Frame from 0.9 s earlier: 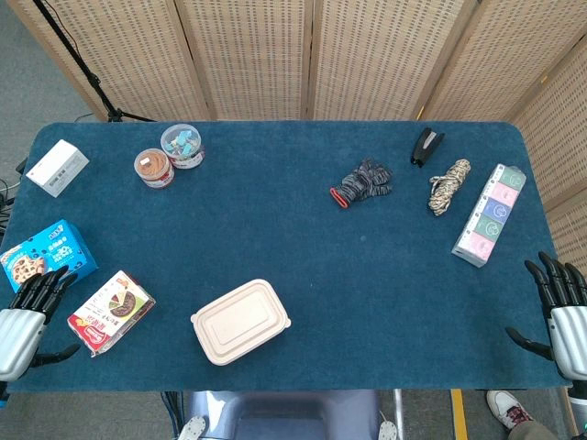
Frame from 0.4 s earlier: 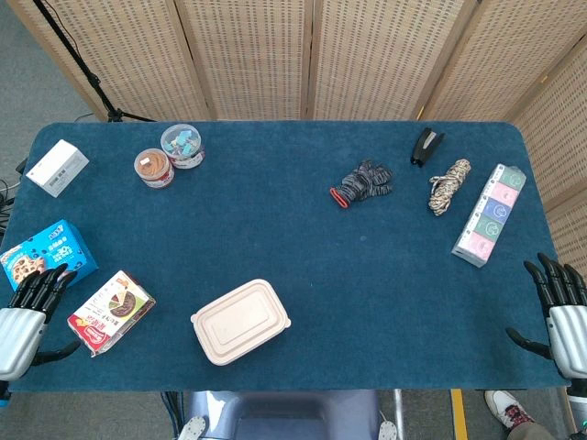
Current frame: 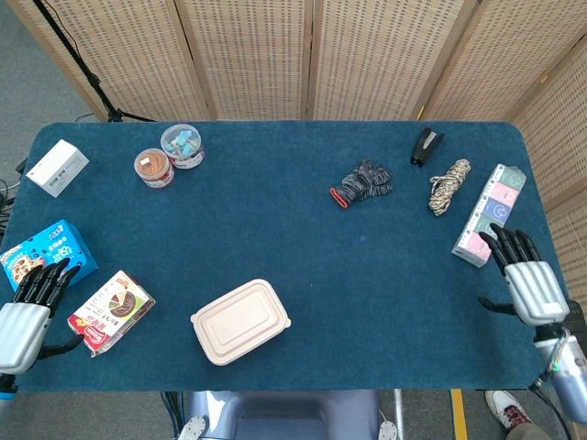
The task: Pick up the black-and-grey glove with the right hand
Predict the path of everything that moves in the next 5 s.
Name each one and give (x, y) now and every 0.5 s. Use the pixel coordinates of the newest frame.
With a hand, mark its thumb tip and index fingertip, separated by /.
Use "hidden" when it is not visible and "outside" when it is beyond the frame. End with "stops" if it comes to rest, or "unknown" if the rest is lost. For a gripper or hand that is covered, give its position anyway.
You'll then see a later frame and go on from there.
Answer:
black-and-grey glove: (363, 183) (363, 183) (363, 183) (363, 183) (361, 184) (362, 188) (362, 193) (362, 189) (361, 188) (360, 195) (359, 195)
left robot hand: (83, 336)/(80, 266) (81, 323)/(72, 254) (77, 316)/(66, 247) (76, 315)/(64, 247) (77, 316)/(66, 247) (78, 317)/(68, 249) (79, 318)/(69, 250) (78, 317)/(68, 249) (78, 316)/(66, 247) (77, 314)/(65, 246) (82, 316)/(73, 248)
right robot hand: (478, 299)/(480, 233) (444, 236)/(439, 181) (386, 216)/(382, 166) (369, 208)/(362, 164) (369, 205)/(360, 171) (374, 210)/(362, 184) (373, 228)/(358, 192) (374, 223)/(358, 179) (372, 218)/(358, 174) (366, 212)/(359, 183) (364, 210)/(359, 179)

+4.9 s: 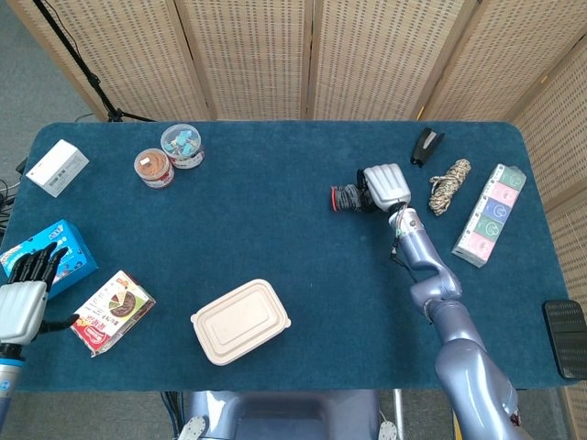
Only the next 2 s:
black-and-grey glove: (360, 195) (359, 194) (324, 236) (314, 238) (304, 247)
left robot hand: (79, 315)/(68, 247) (94, 317)/(95, 249) (128, 306)/(150, 243) (163, 312)/(200, 253) (200, 315)/(240, 260)
right robot hand: (364, 210)/(359, 180) (361, 208)/(360, 178) (332, 247)/(323, 216) (321, 252)/(315, 217) (310, 262)/(305, 226)

